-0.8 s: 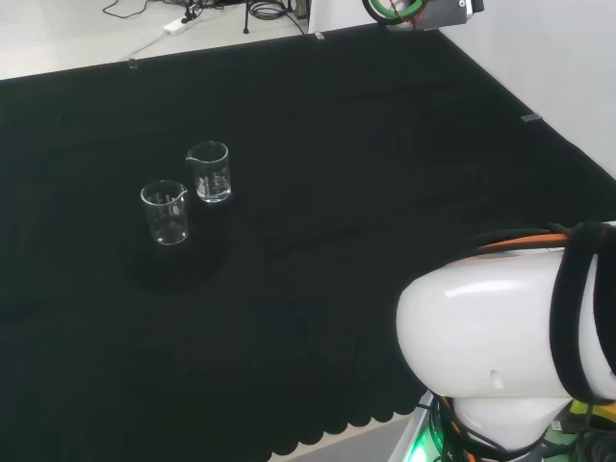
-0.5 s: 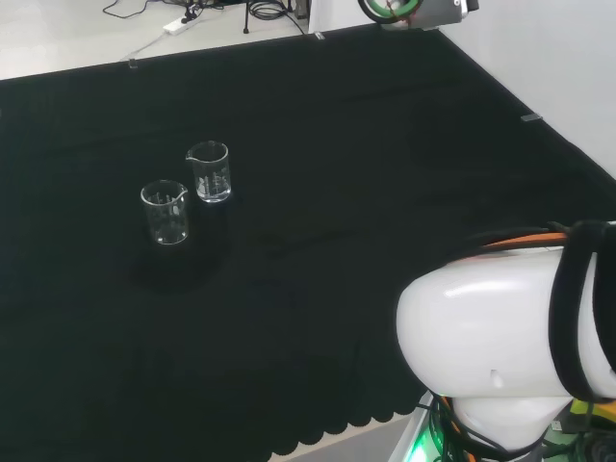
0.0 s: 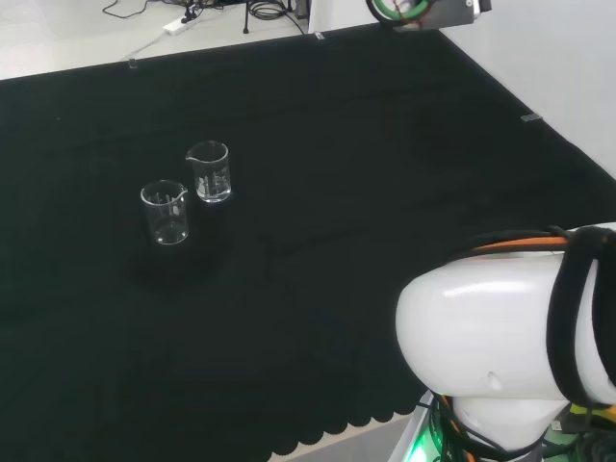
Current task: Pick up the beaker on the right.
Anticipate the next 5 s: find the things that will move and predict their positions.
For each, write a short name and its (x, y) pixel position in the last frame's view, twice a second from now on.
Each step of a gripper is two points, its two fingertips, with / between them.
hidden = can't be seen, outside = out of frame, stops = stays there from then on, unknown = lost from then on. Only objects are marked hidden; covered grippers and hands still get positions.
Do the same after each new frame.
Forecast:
robot gripper: outside outside outside (357, 21)/(365, 2) (332, 43)/(340, 12) (307, 65)/(314, 22) (285, 89)/(291, 37) (277, 117)/(277, 70) (263, 135)/(260, 90) (251, 150)/(245, 105) (237, 158)/(230, 112)

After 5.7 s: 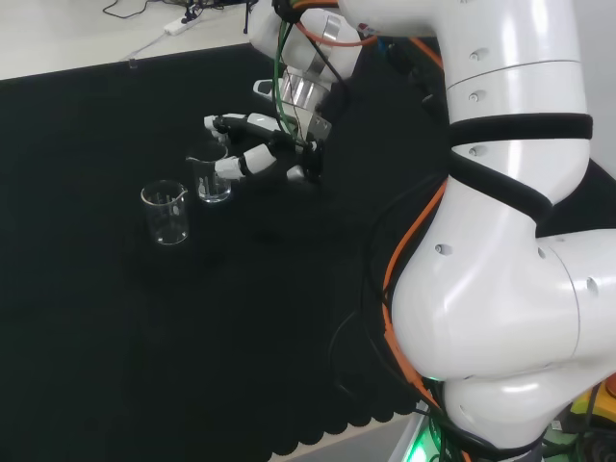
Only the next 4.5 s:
glass beaker with clear liquid: (211, 172) (211, 172) (209, 173) (207, 173) (204, 174) (206, 174) (204, 177) (209, 169) (214, 156) (219, 144)
robot gripper: (218, 168)/(208, 123) (212, 173)/(203, 129) (206, 176)/(196, 133) (199, 178)/(190, 135) (193, 181)/(184, 137) (195, 186)/(189, 144) (195, 187)/(193, 155) (198, 178)/(200, 149) (202, 167)/(205, 136) (208, 156)/(208, 123)

